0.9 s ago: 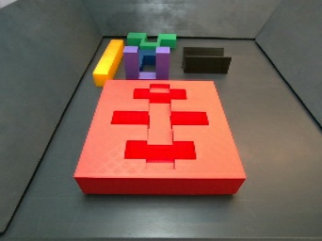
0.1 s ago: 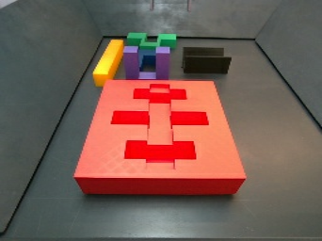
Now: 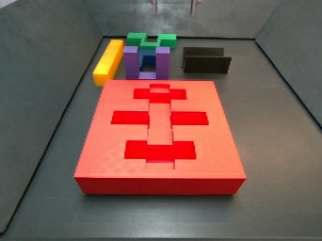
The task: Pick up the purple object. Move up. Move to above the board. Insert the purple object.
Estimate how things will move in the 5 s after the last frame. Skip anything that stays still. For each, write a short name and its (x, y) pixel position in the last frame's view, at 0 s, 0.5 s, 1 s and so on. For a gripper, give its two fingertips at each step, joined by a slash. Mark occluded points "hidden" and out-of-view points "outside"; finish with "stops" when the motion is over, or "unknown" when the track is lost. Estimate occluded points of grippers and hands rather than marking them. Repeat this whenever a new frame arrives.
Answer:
purple U-shaped block: (147, 64) (147, 64) (147, 64) (147, 64) (147, 64) (147, 64) (150, 63) (148, 64) (146, 65) (147, 52) (147, 28)
gripper: (191, 14)/(156, 13) (185, 31)/(146, 29) (182, 42)/(144, 40) (181, 54)/(143, 51) (183, 50)/(146, 48) (186, 58)/(150, 55) (177, 63)/(155, 61) (171, 60)/(155, 59) (171, 66)/(154, 64) (171, 66)/(154, 64) (172, 44)/(154, 43)

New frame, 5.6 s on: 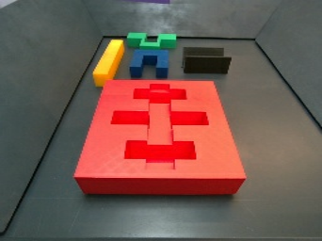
purple U-shaped block: (148, 0) (144, 0) (141, 0) (158, 2) (173, 32) (176, 65) (173, 87) (169, 110) (163, 123) (158, 130) (158, 137)
gripper: outside outside outside outside (224, 9)/(189, 12) (224, 65)/(190, 67) (216, 90)/(184, 92) (211, 101)/(180, 103) (205, 112)/(175, 113) (199, 120)/(170, 121) (197, 133)/(170, 133)

